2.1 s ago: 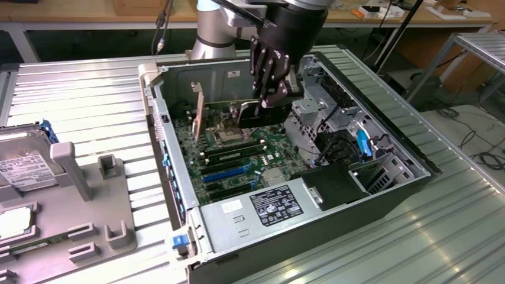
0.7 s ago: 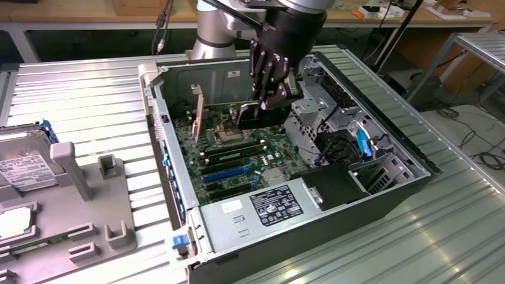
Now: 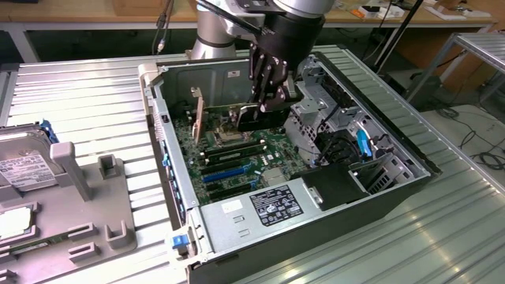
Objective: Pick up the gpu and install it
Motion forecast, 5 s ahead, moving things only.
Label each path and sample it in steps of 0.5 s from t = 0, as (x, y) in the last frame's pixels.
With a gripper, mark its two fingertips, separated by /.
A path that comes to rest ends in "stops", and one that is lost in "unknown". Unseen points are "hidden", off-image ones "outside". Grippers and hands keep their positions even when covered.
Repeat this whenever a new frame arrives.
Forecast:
graphics card with black heatsink: (240, 121) (240, 122) (239, 123) (239, 124) (239, 125) (239, 126) (238, 128) (238, 129) (238, 131) (237, 134) (236, 137)
gripper: (256, 109)/(259, 116) (255, 110)/(259, 117) (255, 111)/(259, 119) (255, 112)/(258, 120) (255, 113)/(258, 121) (255, 113)/(258, 121) (255, 113)/(258, 121) (254, 114)/(258, 122) (253, 118)/(256, 125) (252, 123)/(255, 130) (251, 126)/(254, 134)

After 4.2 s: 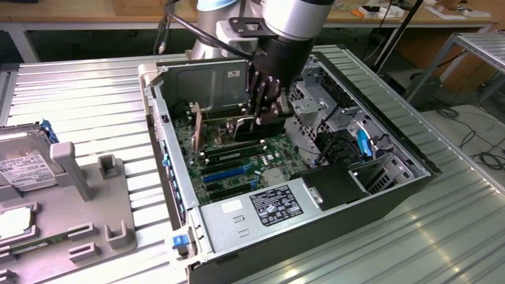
graphics card with black heatsink: (238, 132) (237, 135) (236, 138) (235, 141) (234, 144) (233, 146) (233, 148) stops
gripper: (252, 120)/(256, 127) (251, 123)/(255, 131) (250, 128)/(253, 135) (249, 131)/(252, 138) (248, 134)/(251, 141) (248, 135)/(251, 142) (247, 138)/(250, 145) stops

